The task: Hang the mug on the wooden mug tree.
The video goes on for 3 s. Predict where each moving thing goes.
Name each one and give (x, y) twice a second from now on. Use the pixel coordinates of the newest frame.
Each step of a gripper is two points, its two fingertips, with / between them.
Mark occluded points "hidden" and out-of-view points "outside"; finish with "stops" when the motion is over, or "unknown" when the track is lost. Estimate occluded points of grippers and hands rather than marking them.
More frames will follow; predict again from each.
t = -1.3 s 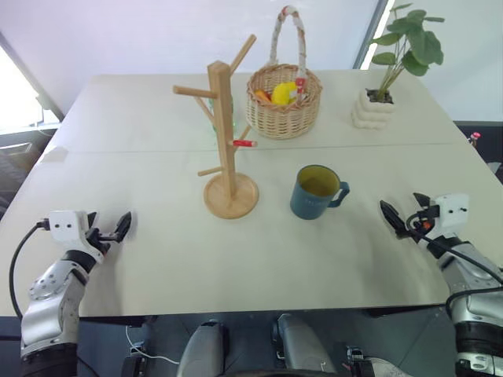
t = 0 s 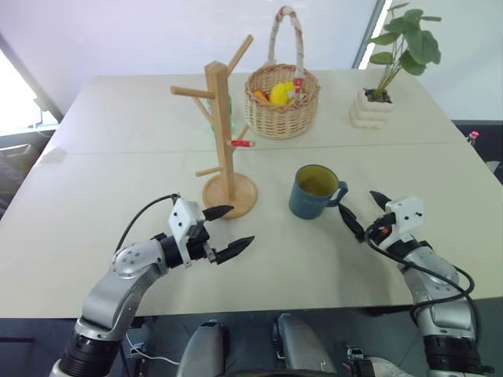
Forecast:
blue mug with yellow interior: (317, 192) (317, 193) (318, 195) (296, 191) (258, 181) (247, 178) (237, 174)
left gripper: (234, 207)/(255, 236) (238, 208)/(258, 237) (238, 207)/(258, 236) (220, 198)/(242, 226) (193, 185)/(217, 210) (191, 180)/(215, 206) (189, 176)/(213, 202)
right gripper: (338, 203)/(369, 191) (334, 200)/(357, 189) (333, 198)/(344, 190) (309, 179)/(314, 174) (270, 152)/(273, 148) (261, 152)/(266, 138) (252, 152)/(258, 129)

